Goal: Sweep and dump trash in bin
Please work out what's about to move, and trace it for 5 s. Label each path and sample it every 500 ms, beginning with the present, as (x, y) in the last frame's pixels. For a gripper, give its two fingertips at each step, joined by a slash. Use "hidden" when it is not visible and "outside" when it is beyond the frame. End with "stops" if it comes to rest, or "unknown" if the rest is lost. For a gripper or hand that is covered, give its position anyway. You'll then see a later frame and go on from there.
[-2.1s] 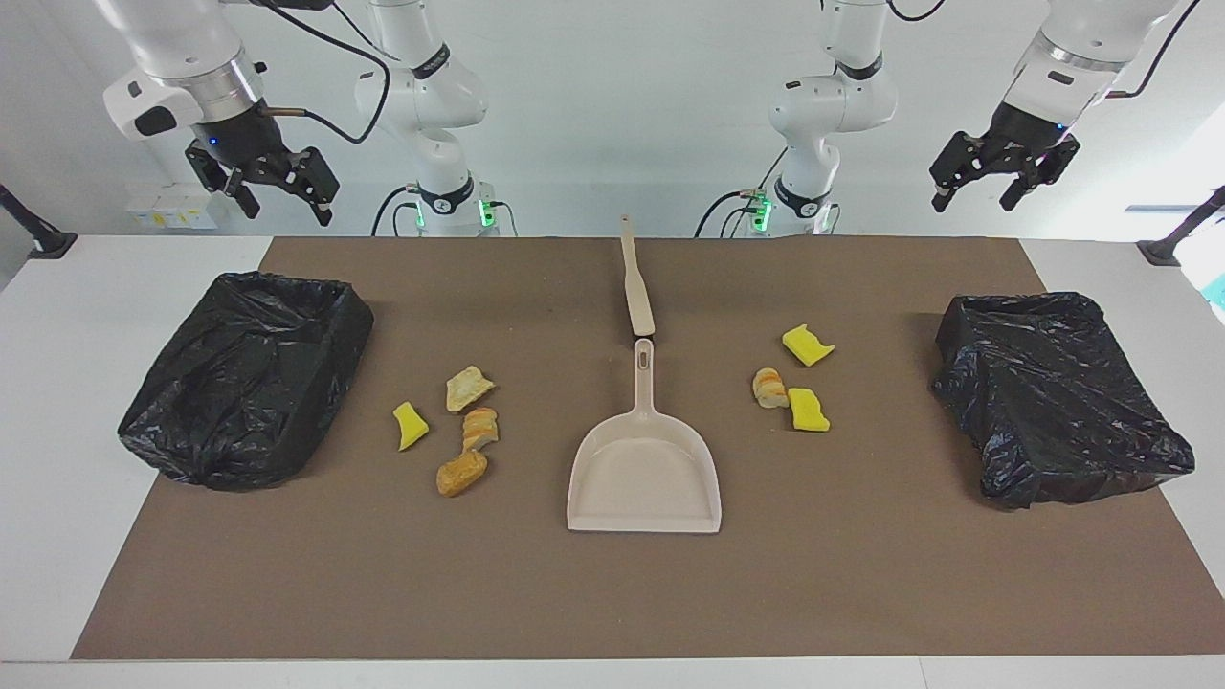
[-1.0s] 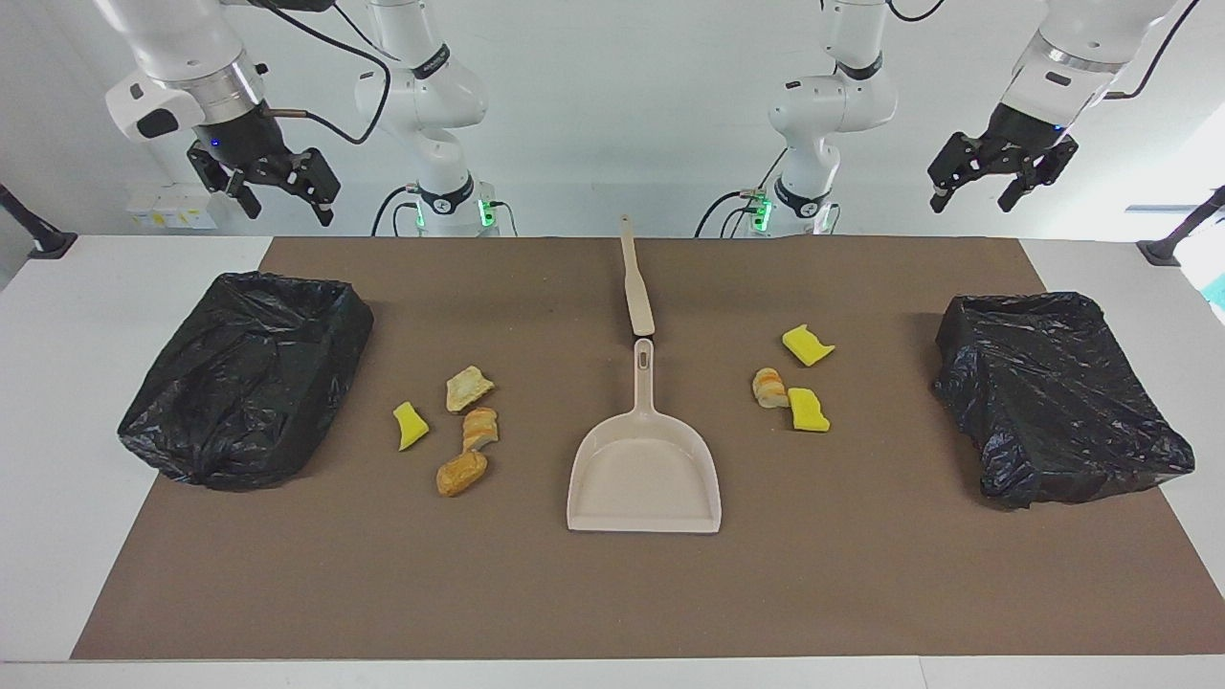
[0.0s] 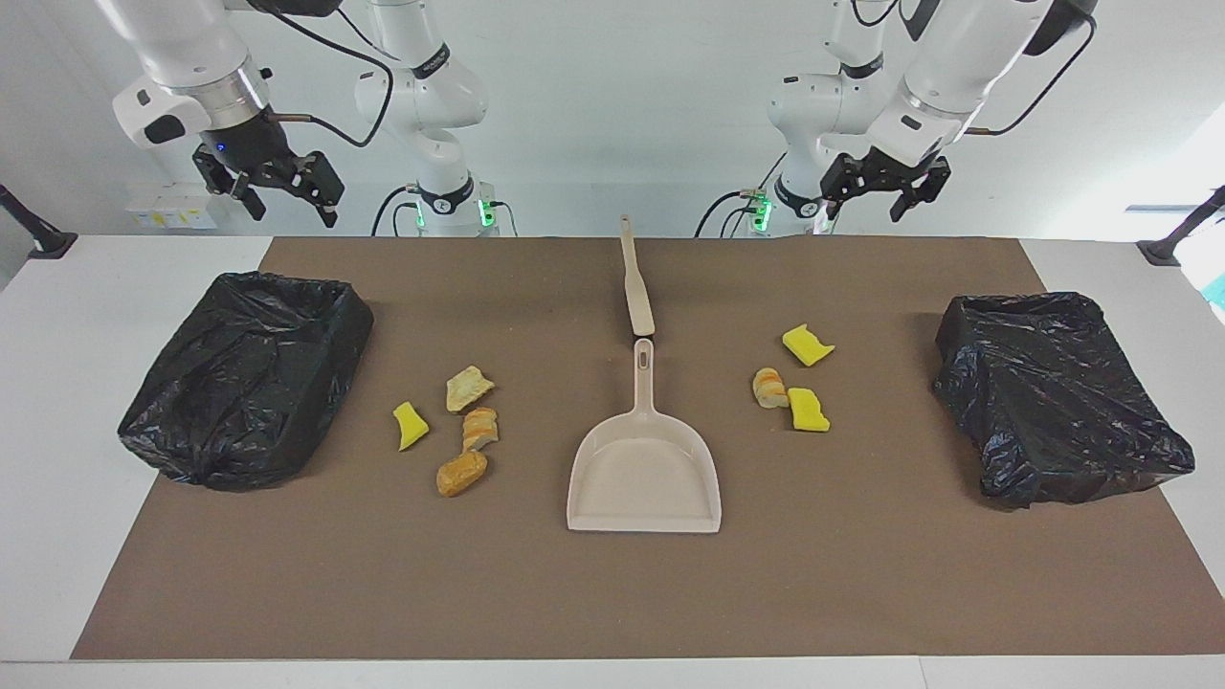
beige dustpan: (645, 455) (645, 455) (645, 455) (645, 455) (645, 455) (645, 455) (645, 455) (634, 457) (621, 456) (618, 424) (618, 404)
beige hand brush: (636, 285) (636, 285) (636, 285) (636, 285) (636, 285) hidden hidden (653, 274) (695, 279) (806, 286) (840, 294)
robot's left gripper: (832, 215)/(891, 216) (724, 233)/(778, 231) (642, 243)/(690, 239) (606, 262)/(651, 258) (606, 252)/(650, 249) (614, 254)/(642, 251) (624, 253)/(636, 252) (641, 239)/(653, 238) (674, 236)/(687, 234) (767, 241)/(779, 235) (811, 253)/(822, 247)
robot's right gripper: (263, 215)/(329, 222) (312, 240)/(379, 243) (392, 308)/(456, 307) (493, 361)/(551, 365) (559, 372)/(614, 379) (616, 382)/(669, 387) (623, 388)/(657, 392) (630, 391)/(648, 392) (600, 385)/(619, 382) (562, 355)/(580, 347) (543, 355)/(556, 342)

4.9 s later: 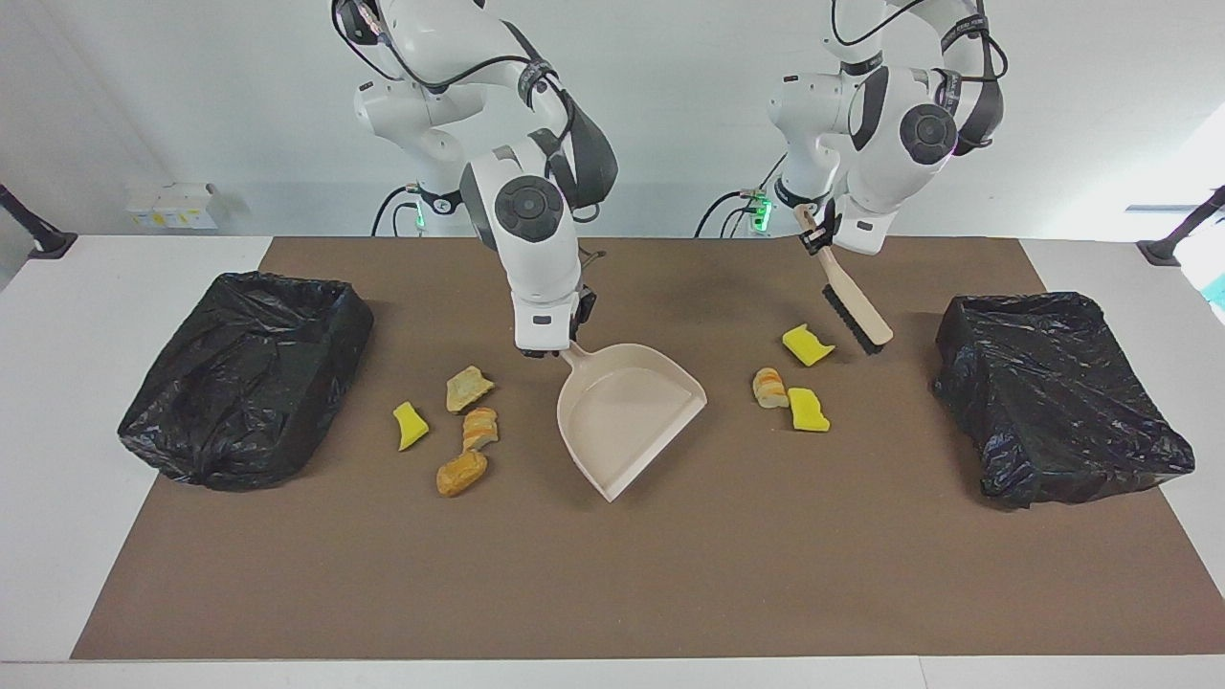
beige dustpan: (624, 408) (594, 388) (563, 368) (566, 366) (579, 366) stops
beige hand brush: (846, 291) (814, 306) (782, 321) (729, 327) (727, 329) (820, 366) (829, 405) (784, 397) (705, 357) (650, 337) (685, 337)
yellow sponge piece: (808, 344) (787, 349) (766, 354) (704, 358) (691, 356) (691, 356) (691, 356) (691, 356) (664, 342) (641, 328) (639, 334)
yellow sponge piece: (808, 410) (808, 409) (808, 408) (798, 413) (798, 413) (798, 413) (795, 412) (762, 399) (678, 359) (619, 342) (620, 346)
striped croissant piece: (769, 389) (767, 389) (764, 390) (730, 398) (720, 398) (720, 398) (720, 398) (720, 398) (670, 398) (610, 379) (575, 363)
robot's left gripper: (811, 252)/(822, 246) (791, 268)/(802, 262) (753, 291)/(764, 287) (706, 286)/(718, 284) (700, 278)/(713, 276) (801, 315)/(815, 313) (815, 358)/(829, 358) (768, 350)/(782, 350) (693, 315)/(706, 316) (641, 292)/(653, 293) (661, 291)/(673, 291)
robot's right gripper: (553, 353)/(567, 341) (514, 347)/(519, 330) (494, 363)/(496, 347) (497, 363)/(499, 346) (512, 362)/(514, 346) stops

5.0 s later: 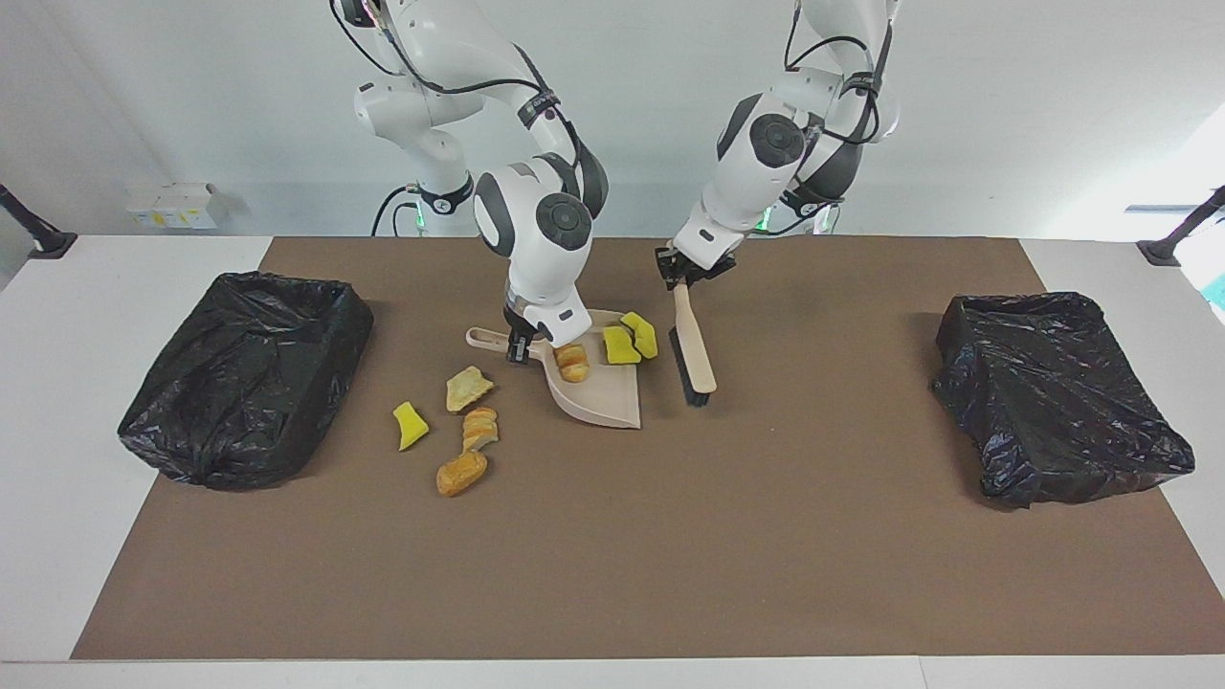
beige dustpan: (580, 366) (580, 366) (580, 366) (580, 366) (580, 366) (554, 366) (476, 364) (372, 351) (252, 329) (183, 329) (173, 335)
beige hand brush: (689, 337) (700, 295) (659, 298) (641, 305) (688, 305) (701, 300) (675, 301) (659, 307) stops
yellow sponge piece: (639, 335) (639, 335) (636, 335) (614, 341) (614, 344) (593, 344) (520, 341) (420, 324) (309, 304) (246, 312) (261, 337)
yellow sponge piece: (620, 346) (620, 346) (618, 346) (599, 353) (595, 356) (572, 356) (497, 355) (397, 340) (281, 318) (213, 320) (228, 342)
striped croissant piece: (572, 362) (572, 362) (572, 362) (566, 367) (565, 367) (539, 369) (461, 371) (360, 360) (241, 336) (169, 329) (186, 346)
robot's left gripper: (668, 287)/(681, 287) (683, 248)/(695, 247) (646, 255)/(659, 256) (626, 261)/(638, 263) (666, 260)/(678, 259) (690, 249)/(702, 247) (652, 256)/(665, 255) (642, 269)/(654, 268) (645, 272)/(657, 271) (641, 279)/(680, 274) (694, 298)/(740, 290)
robot's right gripper: (512, 358)/(515, 343) (512, 358)/(515, 343) (512, 358)/(515, 343) (512, 358)/(515, 343) (511, 358)/(514, 343) (495, 360)/(498, 344) (402, 366)/(405, 348) (284, 359)/(288, 340) (161, 324)/(166, 306) (65, 293)/(79, 276) (74, 285)/(90, 269)

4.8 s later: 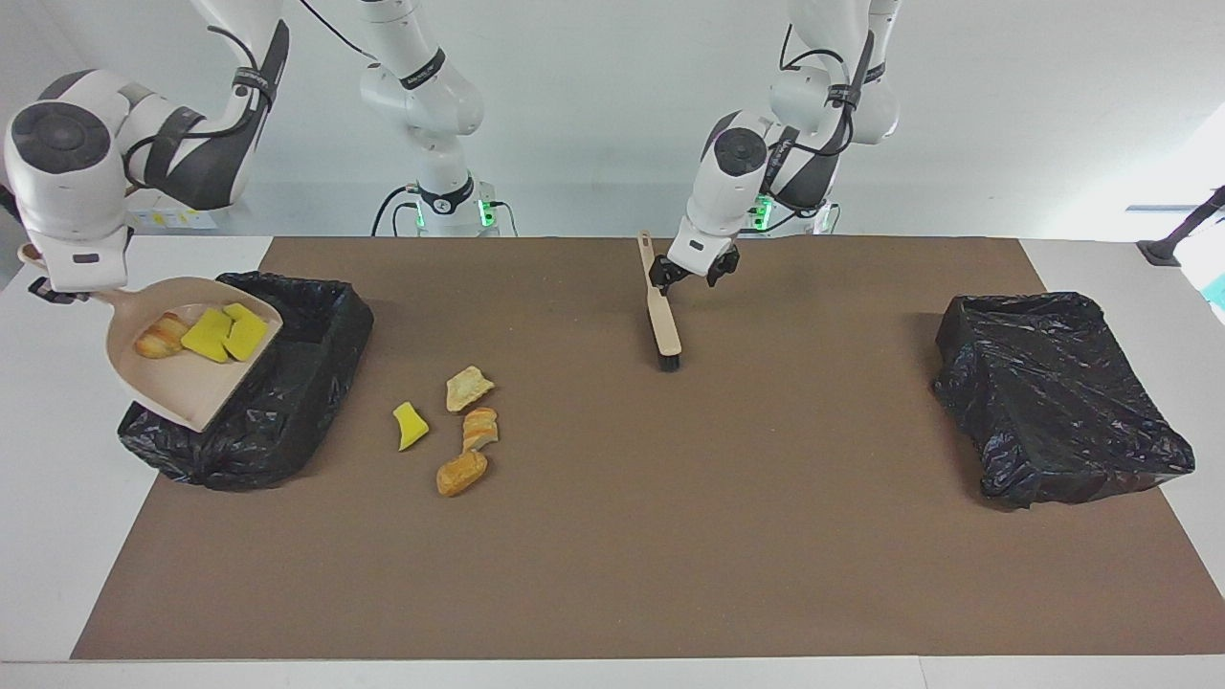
beige dustpan: (178, 341) (168, 330) (176, 319) (208, 308) (278, 324) (320, 347) (400, 369) (514, 392) (605, 440) (638, 459) (653, 467)
yellow sponge piece: (243, 329) (279, 345) (300, 354) (300, 354) hidden hidden (300, 354) stops
yellow sponge piece: (209, 335) (248, 349) (272, 358) (272, 358) hidden hidden (272, 358) stops
striped croissant piece: (161, 337) (213, 355) (243, 366) hidden (243, 366) stops
robot's left gripper: (661, 292)/(705, 284) (744, 284)/(793, 279) (835, 280)/(889, 278) (895, 225)/(954, 224) (910, 221)/(971, 218) stops
robot's right gripper: (77, 294)/(94, 278) (65, 276)/(81, 260) (66, 261)/(82, 245) (113, 264)/(127, 247) (182, 279)/(198, 263) (258, 274)/(280, 266) (379, 287)/(401, 285) (512, 320)/(532, 319) (603, 366)/(622, 366) (648, 398)/(671, 398) (631, 360)/(685, 359)

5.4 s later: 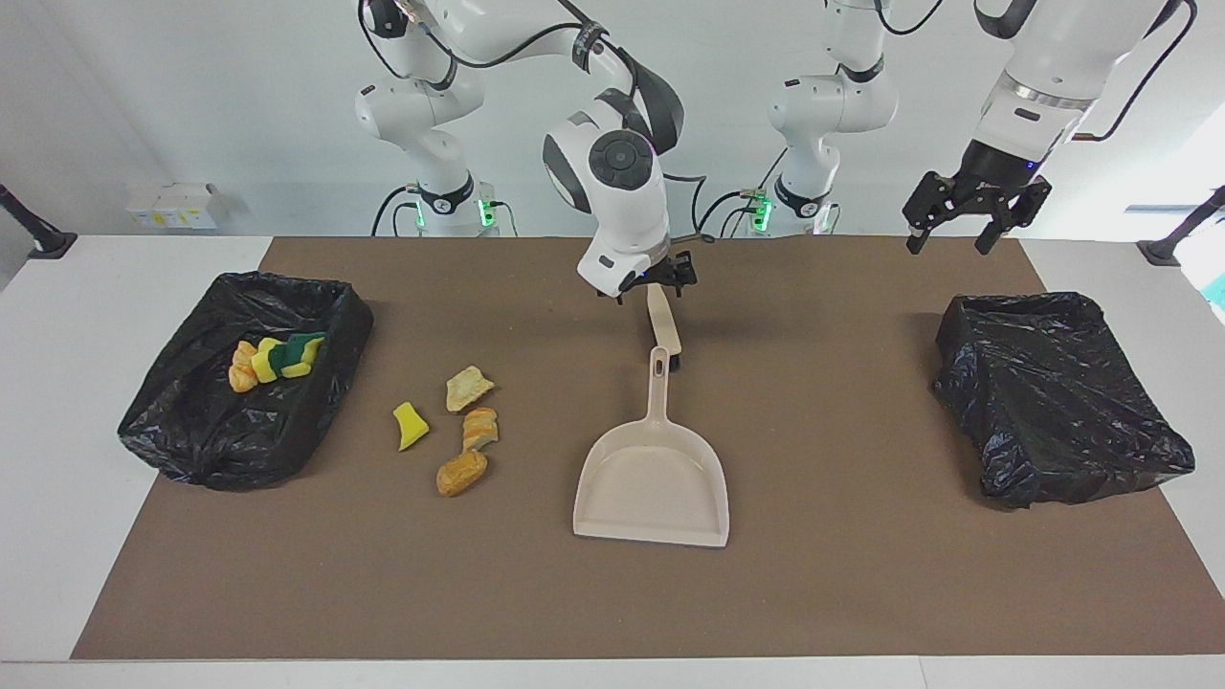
beige dustpan: (653, 467) (653, 467) (653, 467) (653, 467) (653, 467) (653, 467) (653, 468) (670, 467) (727, 449) (730, 426) (724, 409)
beige hand brush: (660, 308) (660, 308) (660, 308) (653, 303) (623, 293) (556, 301) (481, 337) (410, 376) (395, 394) (444, 392) (494, 389)
small yellow sponge wedge: (410, 425) (410, 425) (410, 425) (410, 425) (410, 425) (410, 425) (410, 425) (408, 425) (412, 427) (459, 427) (510, 420)
pale bread chunk: (467, 389) (467, 389) (467, 389) (467, 389) (467, 389) (467, 389) (467, 389) (467, 389) (467, 389) (476, 385) (515, 372)
striped croissant piece: (478, 429) (478, 429) (478, 429) (478, 429) (478, 429) (478, 429) (478, 429) (478, 429) (478, 429) (488, 429) (535, 425)
robot's left gripper: (915, 250)/(979, 250) (823, 313)/(883, 310) (714, 355)/(773, 355) (673, 396)/(731, 395) (644, 383)/(698, 384) (636, 381)/(685, 383) (649, 384)/(671, 385) (691, 376)/(709, 381) (784, 363)/(801, 373) (811, 367)/(823, 382) (803, 359)/(813, 373)
robot's right gripper: (622, 299)/(675, 293) (629, 266)/(677, 258) (634, 270)/(676, 264) (644, 268)/(660, 267) (618, 244)/(631, 244) (566, 251)/(579, 254) (500, 285)/(513, 289) (411, 324)/(425, 326) (386, 344)/(401, 344) (439, 345)/(453, 343) (478, 341)/(491, 338)

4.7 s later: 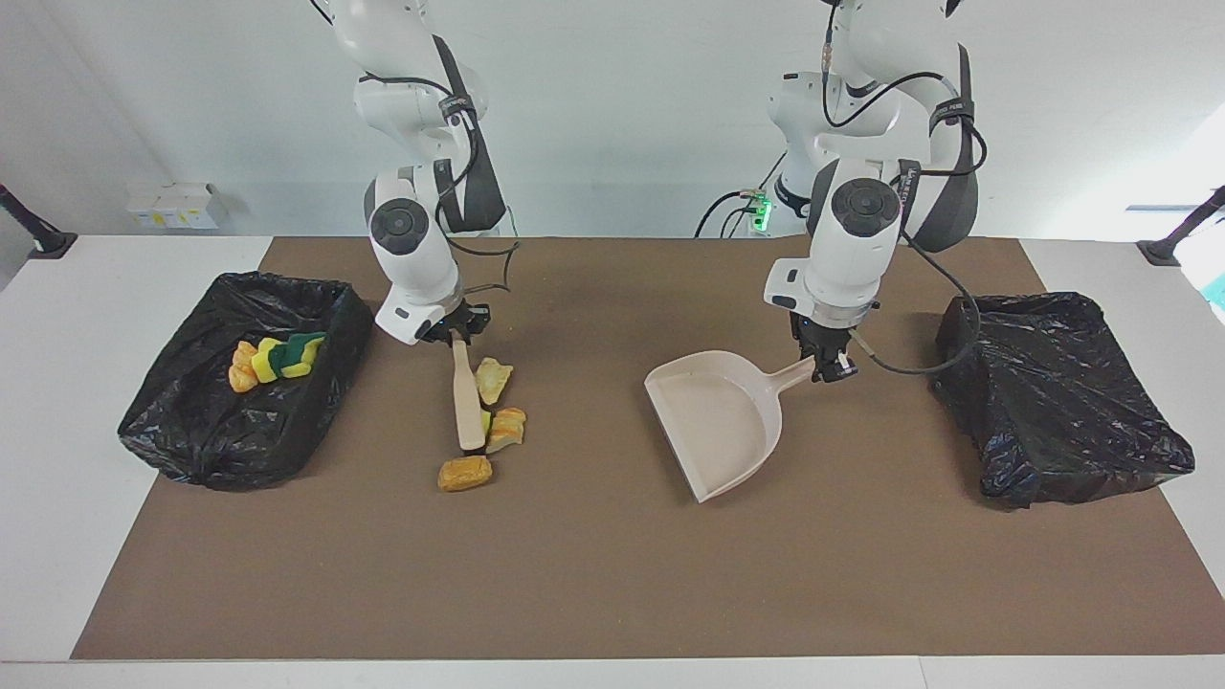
beige hand brush: (465, 390) (511, 389) (556, 389) (478, 405) (426, 425) (447, 437) (530, 419) (618, 390) (659, 346) (579, 334) (537, 326)
small yellow sponge wedge: (480, 425) (528, 417) (573, 419) (502, 439) (453, 460) (474, 467) (558, 449) (643, 417) (704, 387) (606, 386) (569, 388)
pale bread chunk: (492, 379) (528, 368) (560, 367) stops
striped croissant piece: (505, 429) (553, 423) (602, 425) (605, 426) (607, 427) (607, 427) (612, 423) (679, 396) (717, 388) stops
golden bread roll: (465, 473) (465, 473) (465, 473) (465, 473) (472, 471) (509, 463) (594, 450) (661, 436) (700, 425) stops
robot's right gripper: (454, 344)/(468, 342) (498, 341)/(511, 338) (545, 340)/(558, 338) (475, 343)/(490, 342) (401, 373)/(417, 371) (435, 384)/(449, 381) (511, 371)/(525, 366) (598, 349)/(611, 343) (639, 296)/(652, 292) (569, 276)/(583, 274) (537, 271)/(550, 272)

